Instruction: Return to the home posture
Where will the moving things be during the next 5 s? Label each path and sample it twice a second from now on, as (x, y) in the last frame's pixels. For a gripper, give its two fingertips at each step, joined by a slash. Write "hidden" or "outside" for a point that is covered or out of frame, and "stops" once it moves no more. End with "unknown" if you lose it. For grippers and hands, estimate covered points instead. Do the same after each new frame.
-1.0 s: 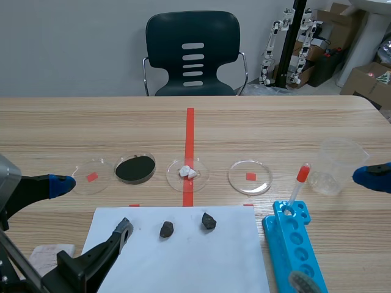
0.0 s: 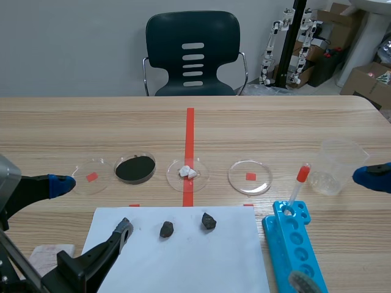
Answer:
robot's left gripper: (74, 187)/(124, 224) (74, 187)/(124, 224) (68, 184)/(119, 220) (37, 174)/(87, 212) (36, 168)/(86, 213) stops
robot's right gripper: (301, 279)/(359, 180) (302, 288)/(360, 187) (317, 283)/(382, 185) (322, 274)/(389, 182) (321, 277)/(386, 184) stops

